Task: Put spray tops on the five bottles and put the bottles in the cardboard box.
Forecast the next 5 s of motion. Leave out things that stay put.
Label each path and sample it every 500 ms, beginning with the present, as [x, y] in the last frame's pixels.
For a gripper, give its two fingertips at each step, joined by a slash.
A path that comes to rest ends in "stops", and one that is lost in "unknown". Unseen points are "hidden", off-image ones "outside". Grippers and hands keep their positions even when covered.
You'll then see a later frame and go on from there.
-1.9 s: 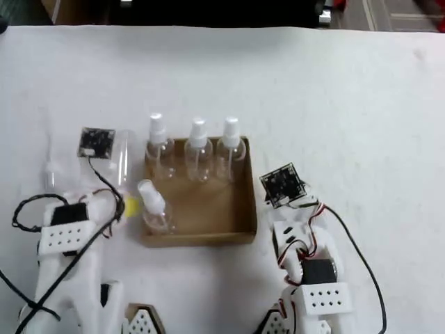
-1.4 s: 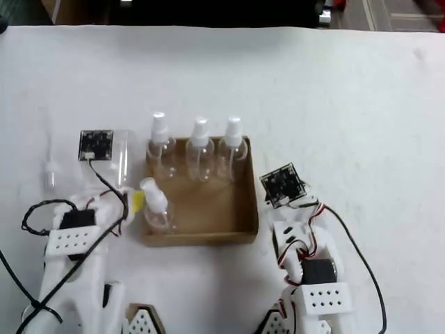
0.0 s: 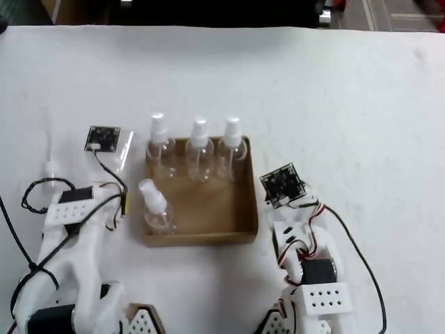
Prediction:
clear uncapped bottle: [115, 159] [104, 141] [94, 120] [93, 90] [229, 148] [264, 173] [259, 189] [236, 197] [229, 202] stops
left gripper: [106, 184]/[118, 186] [91, 167]/[105, 170] [76, 153]/[91, 156] [56, 145]/[74, 156] [177, 164]/[184, 175] [210, 179]/[215, 190] [220, 187]/[223, 196] [209, 180]/[211, 186] [141, 156]/[147, 162] [60, 176]/[65, 178] [22, 190]/[27, 189]
right gripper: [268, 195]/[275, 193] [268, 195]/[275, 193] [271, 193]/[277, 191] [283, 184]/[290, 182] [370, 162]/[379, 161] [318, 177]/[327, 174] [292, 162]/[299, 160] [297, 160]/[304, 159] [286, 171]/[296, 165] [243, 225]/[266, 199] [236, 232]/[253, 214]

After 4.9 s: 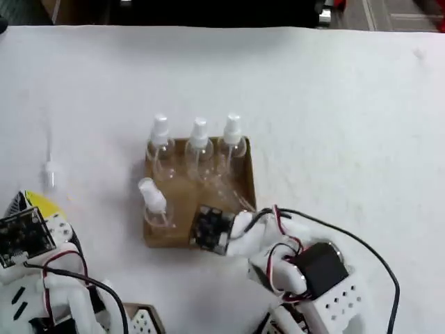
clear uncapped bottle: [231, 200] [231, 200] [219, 196] [221, 193] [224, 191] hidden hidden hidden hidden hidden [308, 166]
left gripper: [20, 191]/[26, 191] [28, 186]/[33, 184] stops
right gripper: [236, 230]/[254, 213] [237, 237]/[249, 218] [233, 229]/[245, 213] [227, 211]/[243, 191] [217, 203]/[250, 166] [213, 202]/[242, 171] [209, 201]/[234, 176] [208, 199]/[230, 177] [210, 199]/[229, 181] [212, 203]/[231, 185] [260, 191]/[284, 176]

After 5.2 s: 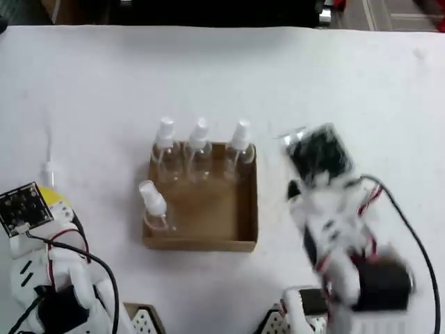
clear uncapped bottle: [308, 166] [307, 167] [307, 168] [309, 171] [313, 175] [316, 179] [320, 183] [323, 185] [336, 179] [314, 168] [265, 176]
left gripper: [32, 186]/[38, 185] [33, 186]/[39, 184] [35, 185]/[40, 183] [36, 184]/[41, 183] [36, 184]/[41, 183] [36, 184]/[42, 183] [38, 184]/[43, 182] [41, 183]/[46, 181] [43, 182]/[48, 181] [41, 172]/[71, 166] [78, 161]/[124, 161]
right gripper: [292, 182]/[318, 170] [296, 182]/[321, 172] [300, 183]/[323, 173] [304, 188]/[326, 179] [309, 196]/[330, 187] [314, 204]/[334, 194] [320, 208]/[338, 200] [327, 211]/[342, 204] [339, 207]/[352, 202] [323, 201]/[336, 193] [285, 206]/[296, 196]

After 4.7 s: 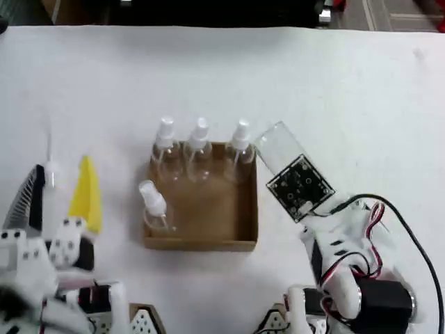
clear uncapped bottle: [294, 164] [246, 185] [211, 200] [214, 202] [206, 202] [206, 202] [206, 202] [204, 202] [203, 202] [215, 185] [235, 156]
bottle with white spray top: [158, 209] [158, 209] [158, 209] [159, 206] [161, 203] [159, 203] stops
left gripper: [40, 165]/[86, 156] [104, 159]/[149, 164] [146, 156]/[191, 174] [138, 155]/[183, 169] [63, 150]/[111, 147] [9, 175]/[44, 148] [10, 183]/[36, 153] [11, 182]/[36, 152] stops
right gripper: [308, 198]/[321, 189] [269, 212]/[279, 201] [243, 222]/[252, 208] [237, 224]/[245, 208] [218, 224]/[237, 201] [205, 224]/[225, 187] [191, 213]/[219, 192] [190, 210]/[216, 194] [189, 207]/[213, 196] [199, 189]/[226, 179] [215, 161]/[249, 150]

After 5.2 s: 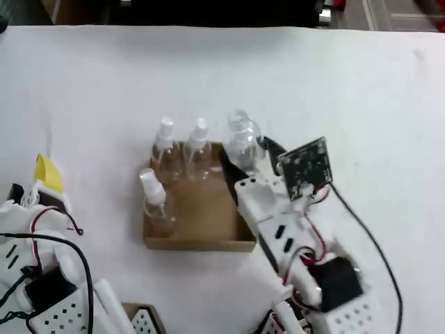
clear uncapped bottle: [243, 144] [216, 186] [216, 189] [216, 190] [215, 190] [217, 190] [220, 189] [223, 189] [228, 191] [227, 197] [226, 202]
left gripper: [15, 184]/[40, 154] [21, 182]/[47, 154] [21, 182]/[47, 154] [59, 164]/[92, 149] [98, 146]/[138, 145] [135, 129]/[178, 136] [165, 127]/[199, 134] [189, 143]/[209, 150] [203, 156]/[219, 162] [204, 168]/[218, 173] [204, 176]/[217, 182]
right gripper: [222, 150]/[259, 138] [197, 191]/[232, 179] [198, 191]/[232, 178] [198, 193]/[231, 179] [198, 195]/[231, 180] [199, 196]/[233, 180] [202, 195]/[236, 179] [205, 195]/[240, 179] [209, 199]/[245, 182] [209, 205]/[243, 188] [208, 210]/[240, 191]

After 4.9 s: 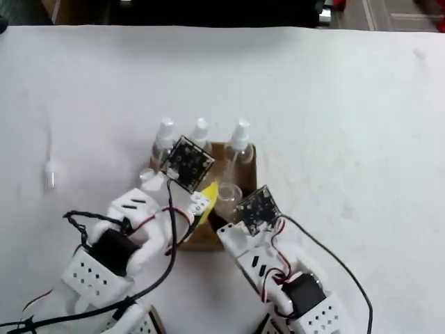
clear uncapped bottle: [226, 201] [226, 205] [225, 205] [224, 205] [227, 203] [226, 206] [227, 209] stops
left gripper: [204, 177]/[216, 182] [202, 175]/[218, 180] [200, 173]/[213, 178] [197, 172]/[213, 176] [199, 173]/[214, 177] [197, 172]/[213, 176] [196, 169]/[217, 177] [178, 161]/[213, 177] [94, 145]/[138, 153] [21, 126]/[61, 125] [7, 153]/[44, 173]
right gripper: [209, 209]/[241, 192] [208, 212]/[236, 189] [206, 209]/[234, 186] [206, 209]/[234, 186] [208, 205]/[240, 184] [208, 208]/[243, 187] [210, 210]/[250, 186] [224, 200]/[270, 173] [280, 168]/[334, 162] [320, 162]/[366, 177] [307, 159]/[353, 168]

